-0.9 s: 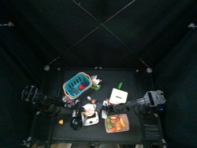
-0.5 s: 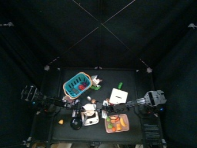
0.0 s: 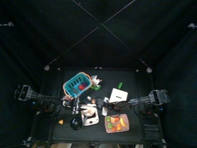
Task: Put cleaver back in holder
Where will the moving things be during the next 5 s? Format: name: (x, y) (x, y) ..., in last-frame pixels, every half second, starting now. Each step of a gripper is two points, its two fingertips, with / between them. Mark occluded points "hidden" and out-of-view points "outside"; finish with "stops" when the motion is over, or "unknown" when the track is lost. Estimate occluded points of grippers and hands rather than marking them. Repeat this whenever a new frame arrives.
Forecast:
toy cleaver: (88, 106) (93, 96) (97, 82) (97, 82) (98, 82) (98, 82) (97, 82) (97, 82) (95, 81) stops
robot's left gripper: (87, 104)/(86, 111) (82, 97)/(82, 104) (78, 93)/(78, 100) stops
robot's right gripper: (97, 108)/(97, 106) (101, 100)/(102, 98) (104, 88)/(105, 87) (104, 86)/(105, 85) (105, 84)/(106, 83) (105, 85)/(106, 84) (104, 85)/(105, 84) (103, 85)/(104, 84) (101, 83)/(102, 82) stops

